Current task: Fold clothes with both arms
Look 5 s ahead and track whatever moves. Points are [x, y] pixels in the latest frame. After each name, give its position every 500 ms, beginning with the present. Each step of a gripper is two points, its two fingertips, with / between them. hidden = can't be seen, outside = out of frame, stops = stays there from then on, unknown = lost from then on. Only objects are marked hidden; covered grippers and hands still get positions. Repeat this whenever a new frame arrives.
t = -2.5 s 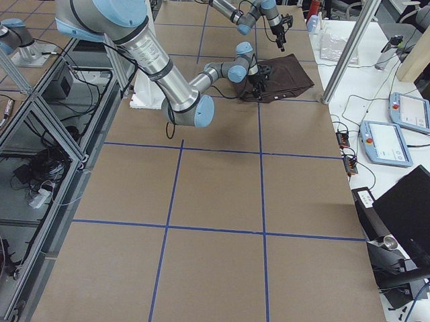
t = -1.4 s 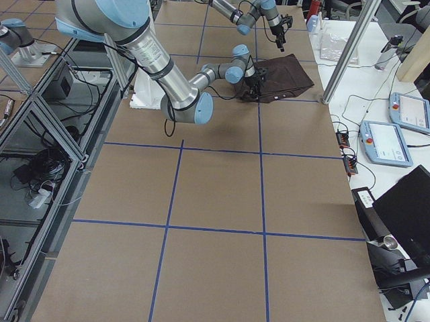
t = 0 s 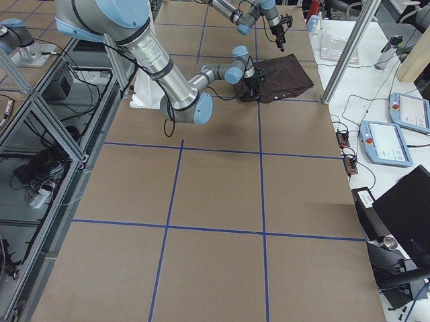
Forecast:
dark brown shirt: [274, 78] [266, 84] [254, 92] [241, 100] stops
robot's right gripper: [259, 100]/[259, 100] [247, 102]/[247, 102] [221, 107]/[221, 107] [213, 113]/[212, 114] [211, 103]/[210, 111] [208, 96]/[206, 105] [203, 101]/[202, 107] [203, 103]/[202, 107] [204, 109]/[204, 109] [205, 116]/[205, 116] [203, 115]/[202, 119]

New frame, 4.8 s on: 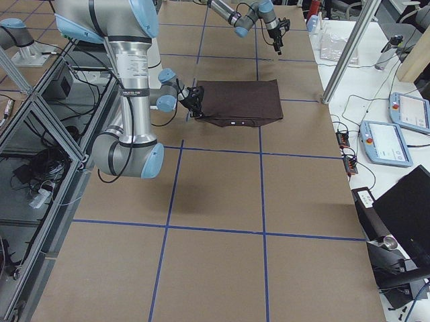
robot's left gripper: [281, 48]/[279, 56] [279, 50]/[278, 57] [255, 58]/[255, 62] [220, 71]/[222, 72] [205, 80]/[207, 81] [200, 83]/[202, 84] stops
robot's right gripper: [204, 117]/[204, 117] [204, 108]/[202, 118] [207, 94]/[204, 108] [211, 93]/[208, 108] [213, 95]/[209, 110] [213, 95]/[209, 110] [213, 96]/[209, 111] [214, 98]/[209, 113] [215, 102]/[209, 114] [210, 110]/[204, 120] [206, 112]/[202, 120]

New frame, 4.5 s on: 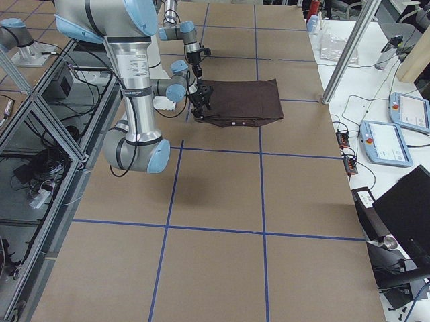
dark brown shirt: [239, 103] [239, 103] [239, 103] [239, 103] [239, 103] [235, 99] [231, 94] [227, 90] [228, 92] stops
robot's left gripper: [200, 84]/[200, 84] [200, 84]/[200, 84] [200, 84]/[200, 84] [200, 84]/[200, 84] [200, 84]/[200, 84] [200, 84]/[200, 84] [198, 77]/[198, 77] [189, 50]/[189, 50] [200, 55]/[200, 55] [220, 65]/[220, 65] [228, 71]/[228, 71]
robot's right gripper: [210, 110]/[204, 120] [206, 112]/[202, 120] [205, 114]/[202, 120] [205, 115]/[202, 121] [205, 116]/[203, 120] [204, 117]/[204, 118] [205, 108]/[205, 108] [199, 87]/[199, 88] [207, 90]/[207, 91] [229, 96]/[229, 96] [240, 102]/[239, 102]

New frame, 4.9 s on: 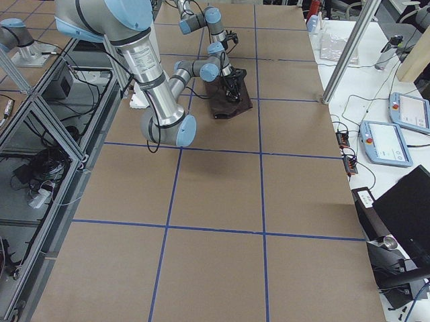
robot's left gripper: [227, 70]/[227, 70] [229, 73]/[229, 74] [230, 71]/[231, 73] [233, 64]/[234, 71] [234, 64]/[234, 71] [234, 64]/[234, 70] [234, 64]/[234, 71] [234, 64]/[234, 71] [233, 64]/[234, 71] [232, 68]/[233, 76] [233, 72]/[234, 80]
robot's right gripper: [238, 100]/[238, 101] [240, 104]/[240, 104] [242, 99]/[238, 105] [237, 91]/[232, 102] [227, 95]/[226, 105] [228, 99]/[228, 108] [234, 100]/[234, 108] [246, 100]/[247, 108] [258, 95]/[259, 103] [255, 90]/[256, 99] [253, 90]/[254, 99]

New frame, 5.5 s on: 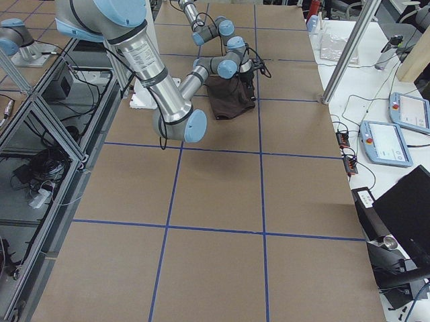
dark brown shirt: [230, 96] [230, 96] [230, 96] [230, 96] [230, 96] [232, 94] [234, 91] [236, 88] stops
robot's left gripper: [236, 71]/[237, 79] [247, 64]/[248, 72] [244, 68]/[245, 74] [239, 72]/[239, 74] [238, 71]/[238, 73] [238, 73]/[238, 73] [245, 70]/[245, 70] [257, 68]/[257, 68] [261, 65]/[261, 68] [262, 60]/[261, 66] [262, 59]/[261, 66]

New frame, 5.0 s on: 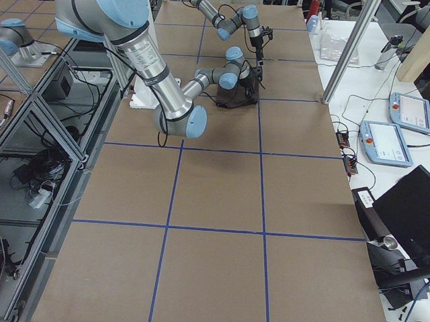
dark brown shirt: [236, 88] [239, 89] [241, 91] [243, 93] [246, 95] stops
robot's left gripper: [262, 59]/[261, 66] [261, 59]/[261, 66] [261, 59]/[261, 66] [261, 59]/[261, 66] [260, 58]/[260, 64] [251, 45]/[249, 51] [249, 10]/[243, 17] outside outside stops
robot's right gripper: [253, 94]/[253, 100] [253, 97]/[253, 97] [258, 101]/[258, 101] [266, 107]/[266, 107] [272, 108]/[272, 114] [274, 112]/[278, 124] [256, 144]/[263, 160] [219, 186]/[220, 208] [207, 196]/[206, 220] [208, 194]/[207, 218] [209, 193]/[208, 216]

